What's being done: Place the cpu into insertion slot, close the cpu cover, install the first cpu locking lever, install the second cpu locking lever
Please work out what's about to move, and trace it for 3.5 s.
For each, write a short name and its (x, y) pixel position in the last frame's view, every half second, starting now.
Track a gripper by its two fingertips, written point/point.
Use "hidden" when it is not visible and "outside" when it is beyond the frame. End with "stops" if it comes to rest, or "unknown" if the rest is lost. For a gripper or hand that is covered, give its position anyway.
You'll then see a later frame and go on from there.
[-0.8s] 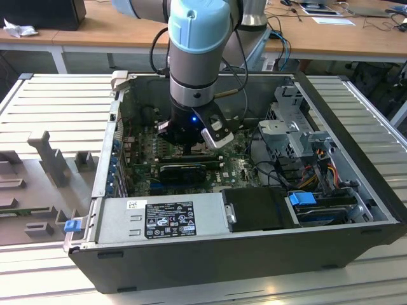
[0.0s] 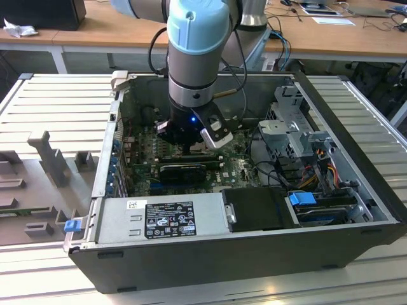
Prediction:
gripper: (185, 151)/(185, 151) (182, 152)/(181, 152) (180, 153)/(180, 153) (178, 154)/(177, 154) (176, 156)/(176, 156) (175, 155)/(175, 155) stops

